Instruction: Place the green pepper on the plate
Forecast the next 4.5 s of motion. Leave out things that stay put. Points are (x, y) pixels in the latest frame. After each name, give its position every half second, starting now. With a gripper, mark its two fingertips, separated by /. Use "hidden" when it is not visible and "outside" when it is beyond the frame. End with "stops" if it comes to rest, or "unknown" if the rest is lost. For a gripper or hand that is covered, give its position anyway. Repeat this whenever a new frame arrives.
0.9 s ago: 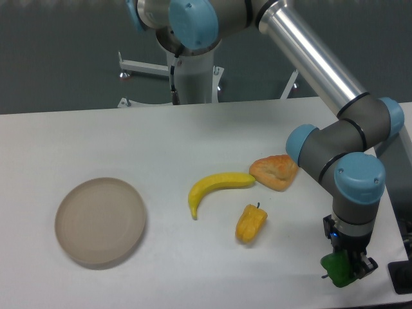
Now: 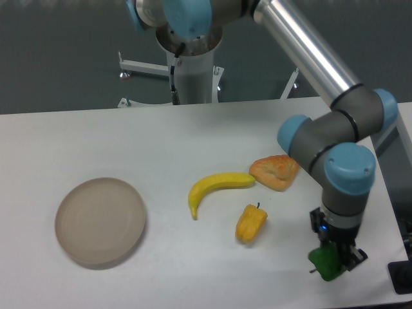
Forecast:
green pepper: (327, 261) (254, 232) (176, 214) (127, 217) (92, 218) (88, 219) (87, 218) (88, 217) (90, 215) (91, 214)
gripper: (340, 265)/(331, 254) (276, 228)/(266, 219) (174, 209)/(163, 201) (116, 215)/(104, 210) (101, 215)/(89, 212) (96, 218)/(85, 213) (97, 217)/(86, 211) (102, 217)/(83, 208) (108, 216)/(77, 202) (141, 217)/(108, 201)

